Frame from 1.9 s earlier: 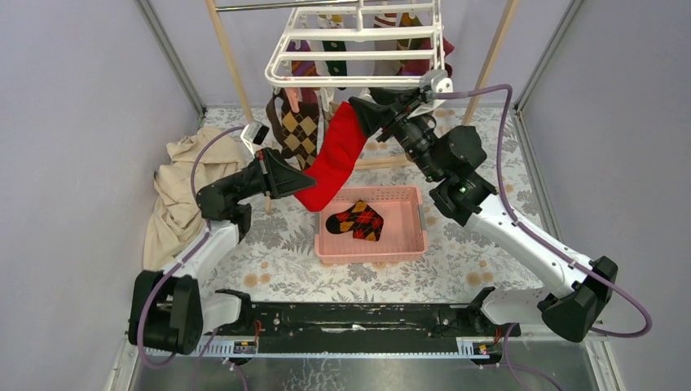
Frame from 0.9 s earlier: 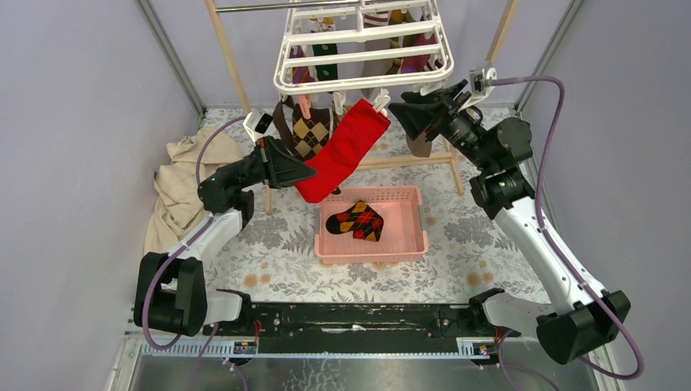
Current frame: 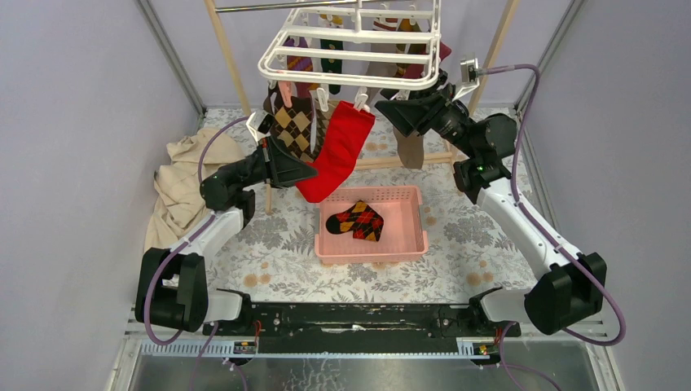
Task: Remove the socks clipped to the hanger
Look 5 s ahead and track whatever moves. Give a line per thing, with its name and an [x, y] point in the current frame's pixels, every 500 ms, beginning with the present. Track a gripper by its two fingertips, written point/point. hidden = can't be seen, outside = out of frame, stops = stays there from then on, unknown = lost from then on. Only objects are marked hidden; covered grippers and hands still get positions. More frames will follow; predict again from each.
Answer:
red sock: [338, 153] [335, 154] [333, 157] [335, 162] [342, 157] [345, 154] [344, 154] [344, 154] [349, 153] [332, 187] [325, 220]
tan argyle sock: [329, 136] [324, 136] [319, 133] [321, 138] [340, 138] [348, 138] [345, 137] [339, 137] [342, 137] [350, 136] [358, 134]
dark brown argyle sock: [298, 136] [295, 133] [295, 128] [296, 131] [308, 138] [314, 142] [313, 141] [308, 140] [309, 141] [317, 143] [329, 145]
robot's left gripper: [318, 168]/[316, 168] [319, 172]/[318, 171] [324, 176]/[323, 176] [326, 179]/[325, 178] [326, 180]/[326, 179] [327, 179]/[326, 179] [328, 179]/[327, 179] [328, 179]/[327, 178] [328, 179]/[327, 178] [329, 182]/[328, 182] [338, 191]/[337, 190]
robot's right gripper: [377, 102]/[382, 90] [362, 106]/[367, 93] [346, 109]/[352, 94] [353, 133]/[362, 121] [363, 139]/[375, 129] [371, 121]/[386, 114] [365, 103]/[382, 97] [365, 97]/[384, 89] [363, 90]/[380, 84] [371, 85]/[375, 83] [367, 105]/[388, 97]

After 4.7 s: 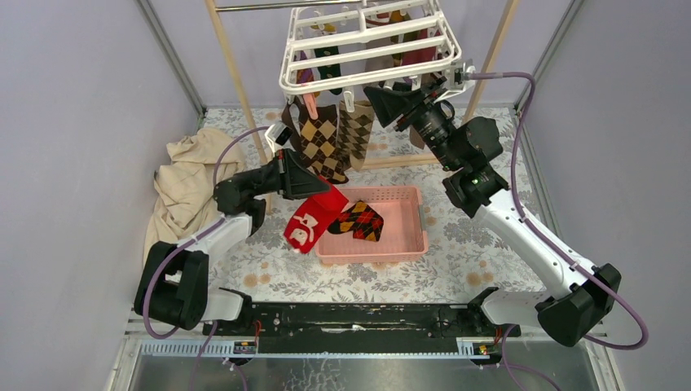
red sock: [314, 217] [334, 223] [349, 227] stops
dark brown argyle sock: [322, 144] [335, 146] [341, 148] [330, 150] [323, 148] [312, 140] [303, 137] [299, 133] [293, 132] stops
robot's left gripper: [331, 184]/[330, 184] [347, 197]/[346, 197] [356, 208]/[361, 203] [345, 207]/[359, 203] [341, 211]/[355, 207] [333, 199]/[348, 198] [328, 195]/[342, 197] [329, 199]/[343, 206] [335, 198]/[351, 210] [333, 192]/[354, 202] [345, 190]/[348, 192]
robot's right gripper: [367, 87]/[381, 81] [369, 123]/[390, 116] [368, 141]/[389, 134] [365, 150]/[386, 141] [355, 157]/[368, 151] [369, 146]/[370, 145] [363, 157]/[364, 156] [354, 162]/[355, 162] [351, 161]/[352, 161] stops

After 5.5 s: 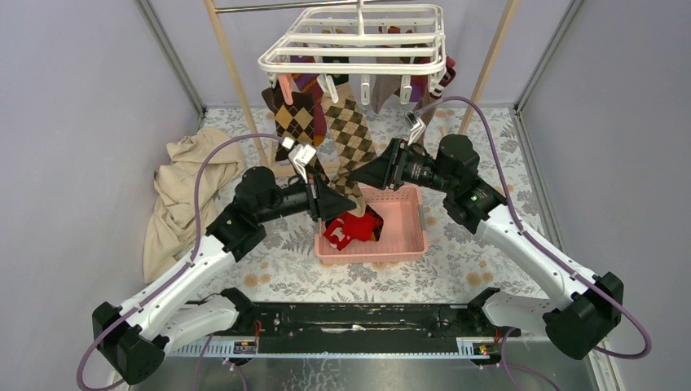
tan argyle sock: [349, 144] [345, 143] [343, 141] [340, 140] hidden hidden hidden [343, 144] [345, 144] [347, 146] [362, 155]
dark brown argyle sock: [297, 131] [299, 134] [301, 133] [297, 128] [292, 123] [294, 121] [295, 121] [296, 120] [299, 121] [302, 122] [322, 129]
white clip hanger: [356, 39] [357, 38] [357, 38] [356, 39] [355, 41] [354, 40] [355, 40] [356, 39] [357, 38] [359, 36] [371, 33]
robot's left gripper: [355, 202]/[357, 203] [342, 193]/[343, 193] [341, 183]/[342, 184] [341, 181]/[342, 181] [339, 178]/[341, 178] [341, 179]/[343, 180] [345, 182]/[347, 183] [350, 184]/[352, 185] stops
robot's right gripper: [350, 174]/[356, 173] [367, 171]/[375, 167] [349, 148]/[362, 142] [306, 132]/[336, 120] [296, 113]/[328, 102] [303, 92]/[335, 84] [315, 84]/[347, 78] [306, 89]/[336, 82] [325, 76]/[335, 74] [326, 80]/[337, 78] [354, 79]/[363, 78]

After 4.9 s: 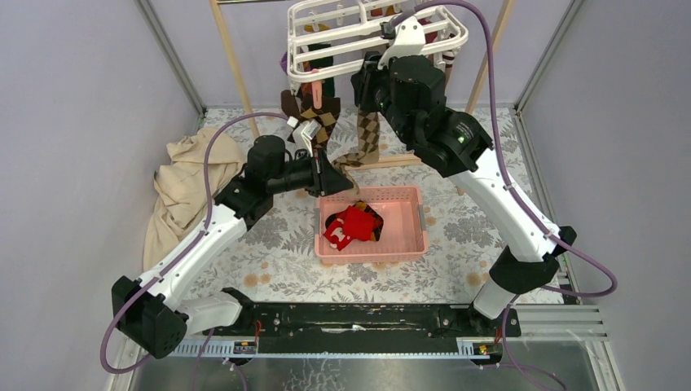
tan argyle sock: [362, 146] [365, 213] stops
dark brown argyle sock: [321, 129] [327, 132] [338, 146] [340, 149] [326, 144] [313, 141] [290, 127] [284, 122] [279, 118] [287, 122] [307, 128]
white clip hanger: [373, 32] [365, 35] [367, 42] [369, 43] [368, 40] [364, 39] [355, 40] stops
robot's left gripper: [352, 183]/[353, 183] [355, 178]/[357, 178] [357, 187]/[360, 188] [351, 191]/[361, 194] [347, 192]/[360, 197] [340, 198]/[353, 204] [323, 200]/[338, 204] [291, 210]/[316, 205] [287, 214]/[312, 209] [287, 214]/[312, 209] [300, 205]/[322, 202]
robot's right gripper: [354, 78]/[364, 77] [347, 84]/[370, 82] [358, 122]/[387, 119] [358, 154]/[386, 148] [341, 168]/[363, 157] [332, 172]/[353, 159] [333, 171]/[354, 158] [306, 176]/[327, 160] [285, 159]/[306, 145] [293, 154]/[293, 154] [324, 160]/[324, 160]

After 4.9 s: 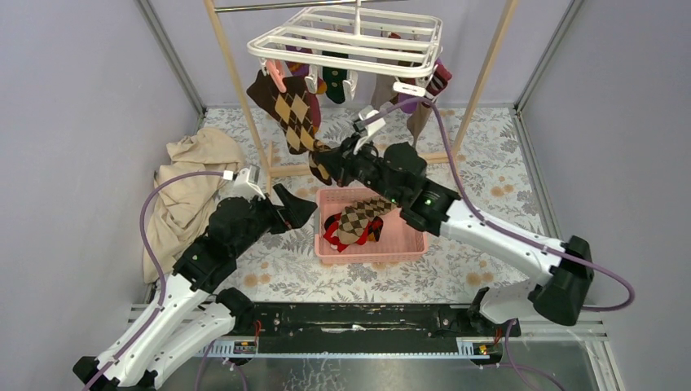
dark brown argyle sock: [300, 125] [335, 137] [369, 138] [383, 144] [377, 153] [366, 158] [353, 161] [341, 164] [329, 166] [320, 166] [313, 167]
white clip hanger: [350, 40] [357, 39] [368, 40] [372, 45] [371, 44] [371, 43] [371, 43] [372, 43] [372, 43] [369, 42] [366, 41]
robot's left gripper: [294, 209]/[317, 205] [312, 200]/[333, 198] [317, 202]/[338, 201] [324, 198]/[344, 198] [340, 198]/[356, 200] [357, 194]/[369, 200] [366, 197]/[367, 198] [349, 200]/[350, 200] [328, 203]/[329, 203] [322, 204]/[323, 204] [320, 206]/[321, 206]
robot's right gripper: [317, 155]/[317, 155] [353, 165]/[353, 165] [387, 157]/[387, 157] [391, 163]/[391, 163] [377, 181]/[377, 181] [366, 191]/[366, 191] [363, 192]/[363, 192] [361, 189]/[365, 185] [365, 180]/[373, 174] [338, 163]/[350, 152] [308, 132]/[325, 123]

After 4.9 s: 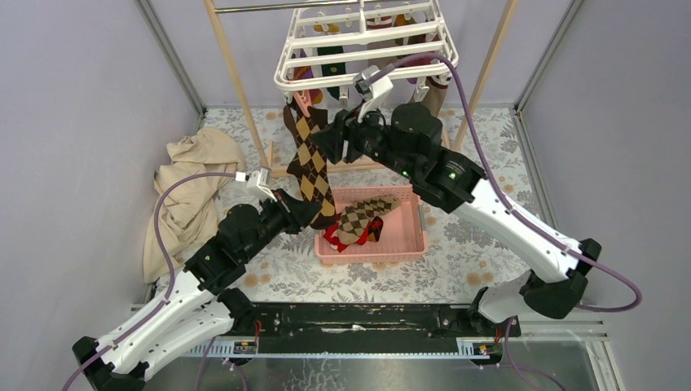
robot's left gripper: [320, 205]/[321, 205] [318, 207]/[319, 207] [319, 207]/[320, 207] [322, 209]/[323, 209] [323, 210]/[324, 210] [325, 210]/[326, 210] [326, 210]/[326, 210] [326, 209]/[326, 209] [326, 209]/[326, 209] [328, 211]/[328, 211] [331, 215]/[331, 215]
robot's right gripper: [311, 136]/[327, 126] [302, 119]/[321, 108] [297, 108]/[322, 94] [296, 102]/[323, 87] [296, 106]/[320, 91] [304, 146]/[325, 131] [318, 140]/[340, 125] [332, 144]/[355, 129] [322, 118]/[338, 107] [305, 99]/[321, 89] [300, 98]/[317, 88]

